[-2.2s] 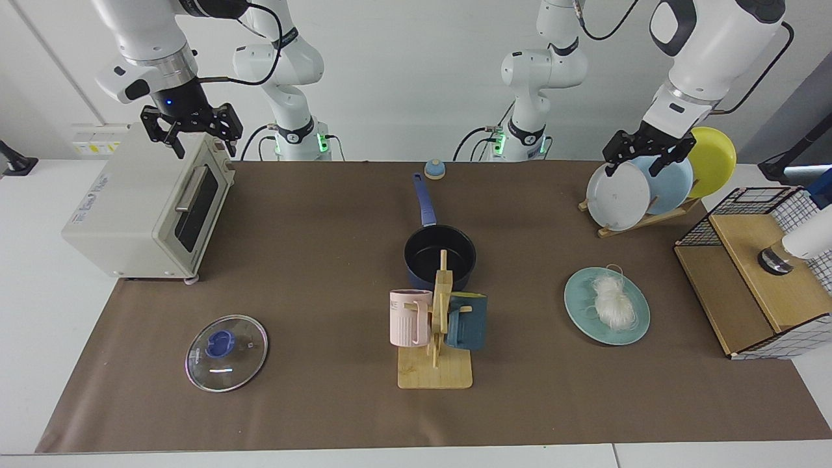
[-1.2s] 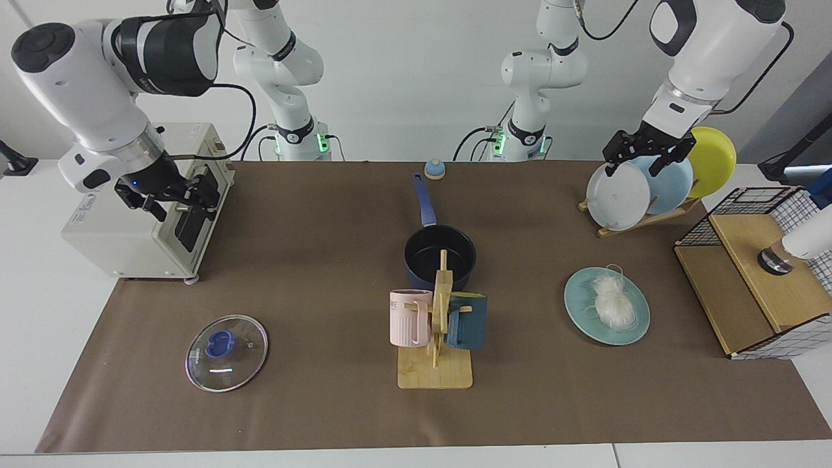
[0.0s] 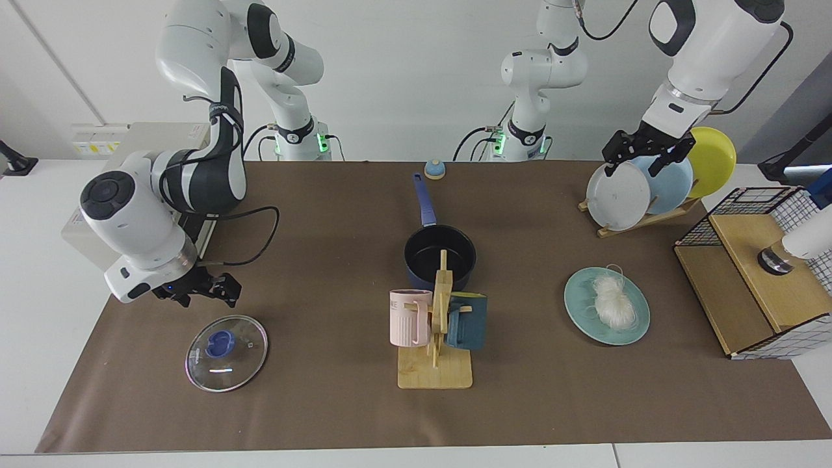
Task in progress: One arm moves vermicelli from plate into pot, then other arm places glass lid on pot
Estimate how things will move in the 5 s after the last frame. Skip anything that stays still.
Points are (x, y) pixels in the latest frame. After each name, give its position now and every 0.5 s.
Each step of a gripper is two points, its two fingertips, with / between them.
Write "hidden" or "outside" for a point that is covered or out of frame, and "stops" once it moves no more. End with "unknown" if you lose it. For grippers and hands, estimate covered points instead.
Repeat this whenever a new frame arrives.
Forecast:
glass lid with blue knob: (226, 352) (226, 352) (226, 352) (226, 352) (226, 352) (226, 352) (226, 352) (224, 353) (223, 352) (223, 339) (238, 296)
white vermicelli bundle: (612, 300) (612, 300) (614, 303) (615, 306) (616, 309) (613, 299) (541, 241) (475, 224) (450, 244) (444, 258) (436, 261)
left gripper: (185, 306)/(233, 306) (194, 324)/(240, 324) (199, 342)/(246, 341) (198, 347)/(246, 347) (202, 353)/(247, 349) (202, 356)/(247, 351) (199, 350)/(243, 346) (202, 346)/(236, 343) (207, 344)/(232, 342) (205, 331)/(232, 328) (220, 287)/(247, 285)
right gripper: (608, 174)/(653, 174) (612, 229)/(656, 229) (604, 293)/(645, 291) (594, 312)/(635, 309) (599, 315)/(630, 311) (598, 303)/(622, 299) (527, 239)/(552, 234) (462, 219)/(486, 215) (439, 239)/(462, 237) (433, 256)/(455, 255) (425, 259)/(454, 259)

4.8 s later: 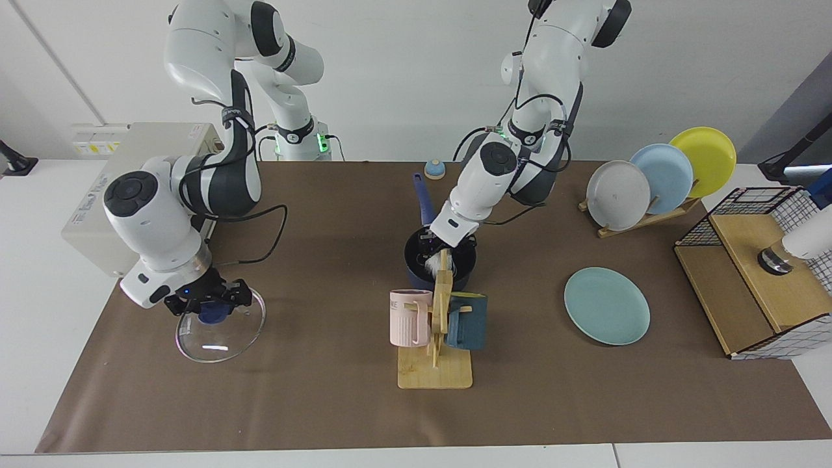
glass lid with blue knob: (220, 324) (264, 261) (326, 240) (383, 228) (411, 228) (440, 251) stops
left gripper: (202, 315)/(229, 312) (245, 251)/(272, 249) (310, 230)/(336, 228) (370, 215)/(395, 214) (398, 212)/(423, 212) (429, 239)/(453, 241) (432, 242)/(456, 243) (429, 243)/(454, 244) (426, 244)/(455, 246) (411, 243)/(455, 249) (384, 228)/(430, 234)
right gripper: (426, 260)/(449, 259) (424, 257)/(462, 258) (494, 228)/(539, 229) (574, 200)/(619, 198) (603, 188)/(649, 185) stops

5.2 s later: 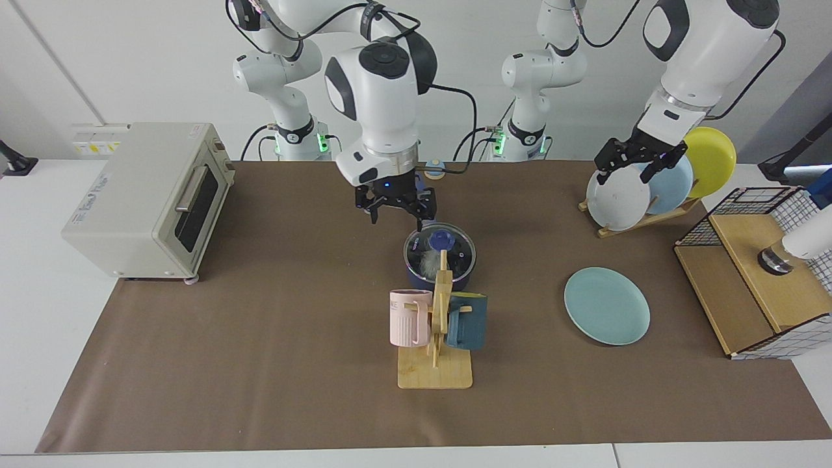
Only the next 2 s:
left gripper: (373, 222)/(420, 229) (271, 229)/(320, 229) (244, 220)/(295, 218) (174, 170)/(229, 168) (178, 170)/(233, 168)
right gripper: (601, 183)/(645, 181) (615, 185)/(658, 182) stops

